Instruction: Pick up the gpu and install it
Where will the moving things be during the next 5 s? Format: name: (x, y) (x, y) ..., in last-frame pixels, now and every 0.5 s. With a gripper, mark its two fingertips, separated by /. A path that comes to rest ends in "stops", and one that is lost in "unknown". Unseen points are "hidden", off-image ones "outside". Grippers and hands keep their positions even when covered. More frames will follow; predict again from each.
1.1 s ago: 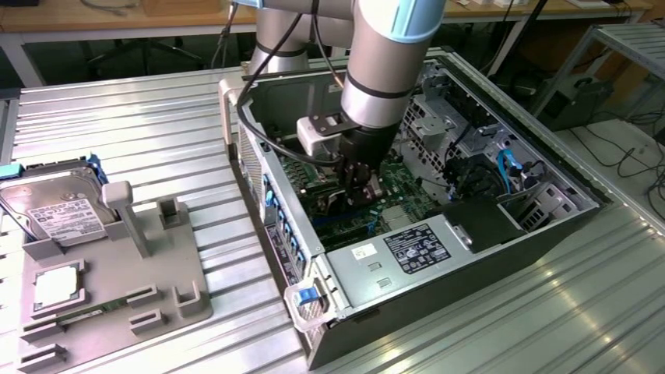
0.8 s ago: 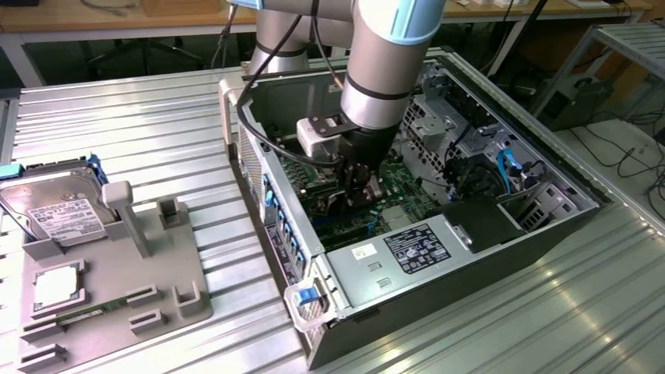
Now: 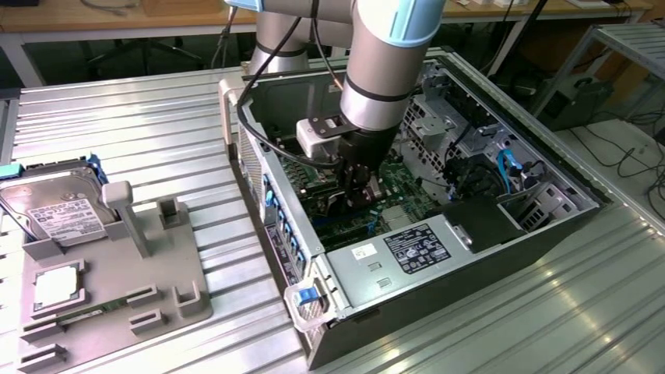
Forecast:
gripper: (342, 201)/(347, 210) (342, 201)/(347, 210) (342, 201)/(347, 210) (341, 205)/(346, 213) (341, 206)/(346, 214) (341, 206)/(346, 214) (341, 202)/(348, 214) (344, 195)/(351, 207) (347, 186)/(354, 198) (350, 180)/(357, 191) (351, 182)/(355, 189)

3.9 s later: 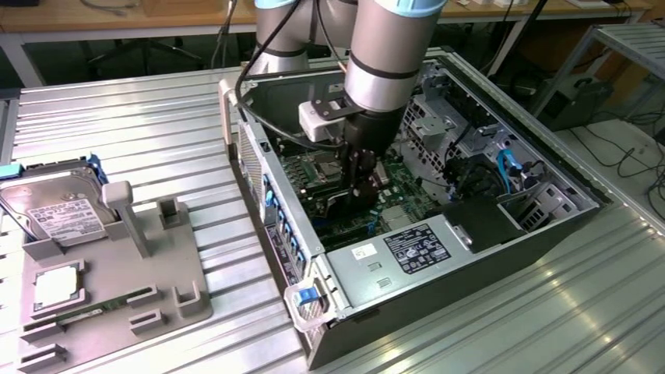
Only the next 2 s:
gripper: (346, 187)/(354, 199) (349, 180)/(357, 192) (350, 181)/(357, 190) (353, 185)/(354, 186) (353, 185)/(353, 186)

